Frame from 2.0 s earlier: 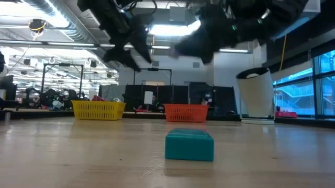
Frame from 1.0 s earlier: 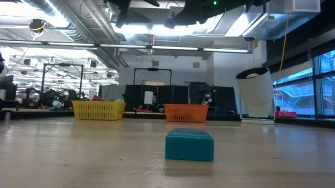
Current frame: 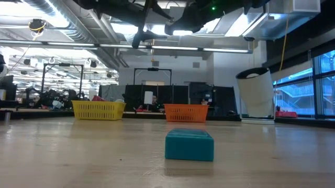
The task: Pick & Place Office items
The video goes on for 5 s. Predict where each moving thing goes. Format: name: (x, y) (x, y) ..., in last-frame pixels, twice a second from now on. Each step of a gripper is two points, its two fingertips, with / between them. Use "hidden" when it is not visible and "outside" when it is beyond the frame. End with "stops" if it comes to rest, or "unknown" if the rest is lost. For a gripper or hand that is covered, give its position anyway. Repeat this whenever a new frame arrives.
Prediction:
small clear pack of colorful clips: (166, 29) (167, 30) (168, 31) (168, 29) (164, 22) (163, 15) (162, 12) (154, 22) (132, 49) (110, 75) (109, 90)
robot's left gripper: (167, 37)/(173, 20) (168, 35)/(173, 21) (169, 32)/(171, 25) (167, 33)/(170, 25) (164, 31)/(166, 18) (165, 22)/(167, 8) (167, 16)/(167, 2) (166, 16)/(167, 5) (160, 14)/(160, 4) (111, 74)/(117, 70) (101, 86)/(108, 84)
robot's right gripper: (170, 30)/(172, 28) (171, 32)/(174, 30) (171, 32)/(174, 30) (171, 31)/(174, 30) (168, 20)/(170, 21) (166, 8)/(169, 10) (166, 5)/(169, 6) (166, 9)/(169, 10) (171, 10)/(176, 13) (187, 47)/(193, 53) (187, 48)/(193, 54)

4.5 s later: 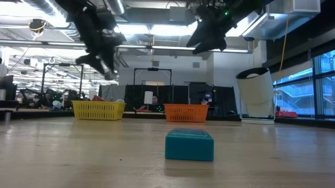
teal rectangular box: (189, 144) (189, 144) (189, 144) (189, 144) (189, 144) (189, 144) (189, 144) (189, 144) (189, 144) (189, 144) (175, 143)
small clear pack of colorful clips: (110, 75) (109, 90) (111, 96) stops
robot's left gripper: (111, 74)/(117, 70) (101, 86)/(108, 84) (103, 89)/(111, 86) (127, 54)/(132, 42) (139, 2)/outside outside outside outside outside outside outside
robot's right gripper: (187, 47)/(193, 53) (187, 48)/(193, 54) (187, 48)/(193, 54) (188, 45)/(192, 55) (189, 31)/(190, 45) (219, 13)/(203, 37) (189, 59)/(184, 78) (169, 46)/(190, 78) (224, 46)/(189, 64) (252, 99)/(189, 99) (239, 139)/(178, 125)

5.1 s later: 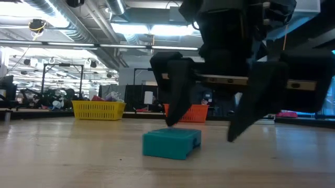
teal rectangular box: (172, 143) (171, 143) (162, 140) (162, 82) (171, 28) (186, 33) (191, 92) (188, 111) hidden hidden hidden
robot's left gripper: outside outside outside outside outside (114, 7)/outside (128, 24)/(136, 16) (130, 33)/(137, 28) (129, 35)/(135, 30) (126, 30)/(132, 24) (130, 31)/(136, 23)
robot's right gripper: (230, 136)/(172, 123) (207, 125)/(156, 113) (188, 150)/(156, 144) (196, 128)/(180, 127) outside/(174, 7) (182, 21)/(185, 24) (184, 97)/(190, 98) (182, 106)/(189, 108) (185, 75)/(195, 81) (225, 12)/(226, 26) outside

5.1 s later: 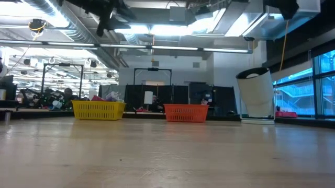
robot's left gripper: (131, 29)/(136, 21) (136, 19)/(140, 9) (138, 12)/(141, 1) outside outside outside (98, 1)/outside (96, 15)/(92, 0) (96, 20)/(94, 7) stops
robot's right gripper: outside/(262, 1) outside/(275, 6) outside/(275, 7) (277, 26)/(268, 43) (269, 50)/(262, 66) (269, 53)/(263, 69) stops

